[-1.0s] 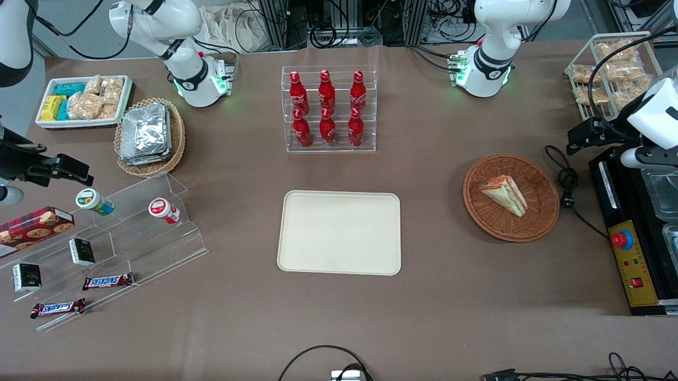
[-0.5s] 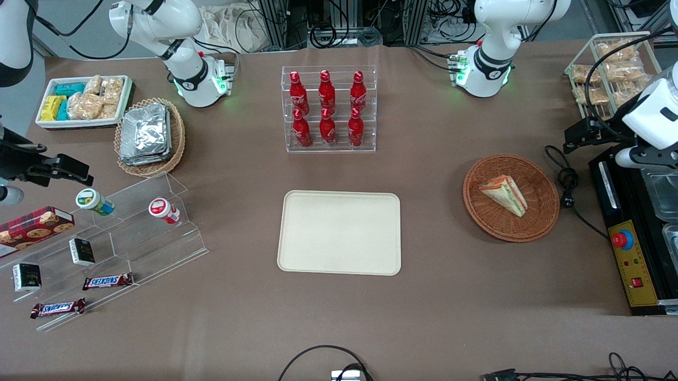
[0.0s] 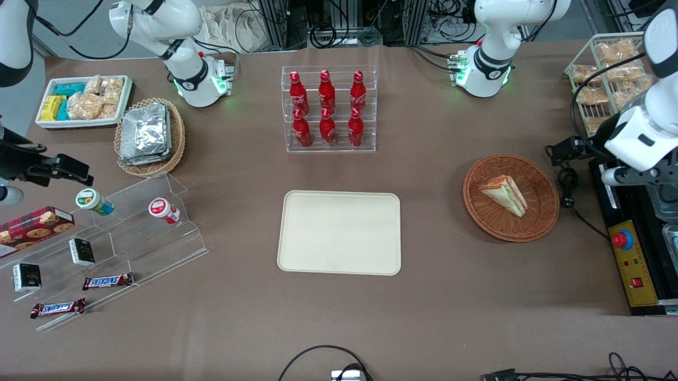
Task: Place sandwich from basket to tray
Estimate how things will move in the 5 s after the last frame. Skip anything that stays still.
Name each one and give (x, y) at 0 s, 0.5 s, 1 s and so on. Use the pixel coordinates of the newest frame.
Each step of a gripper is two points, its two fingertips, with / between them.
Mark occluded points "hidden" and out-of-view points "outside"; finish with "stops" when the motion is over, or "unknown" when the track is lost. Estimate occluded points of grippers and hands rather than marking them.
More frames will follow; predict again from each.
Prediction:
wrapped triangular sandwich: (505, 195) (505, 195) (505, 195) (505, 195) (505, 195) (505, 195) (505, 195) (505, 198) (505, 203) (505, 208) (468, 211)
gripper: (554, 163)/(595, 160) (533, 178)/(567, 170) (513, 183)/(543, 172) (506, 187)/(531, 173) (499, 190)/(521, 175) (492, 193)/(514, 179) (492, 194)/(511, 182) (498, 192)/(506, 187) (516, 187)/(524, 183) (508, 189)/(519, 188) (455, 192)/(466, 194)

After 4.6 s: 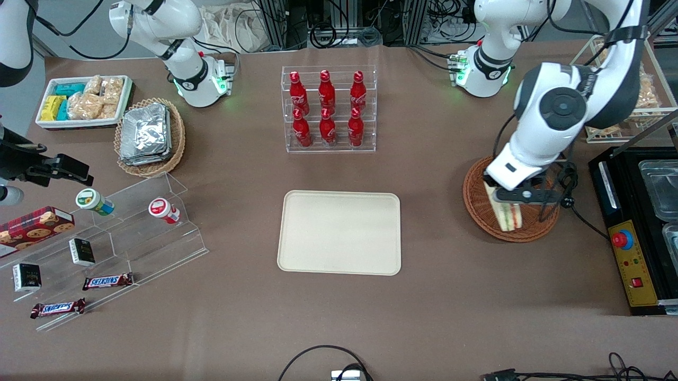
wrapped triangular sandwich: (505, 208) (458, 212) (412, 215) (395, 225) (384, 229) (379, 228) (378, 228) hidden hidden (378, 228) (378, 228)
gripper: (499, 189)/(510, 190) (444, 193)/(454, 194) (406, 194)/(418, 197) (388, 206)/(398, 209) (380, 215)/(389, 217) (374, 215)/(384, 217) (369, 215)/(390, 220) (367, 224)/(396, 226) (389, 232)/(422, 229) (446, 237)/(481, 228) (478, 221)/(517, 214)

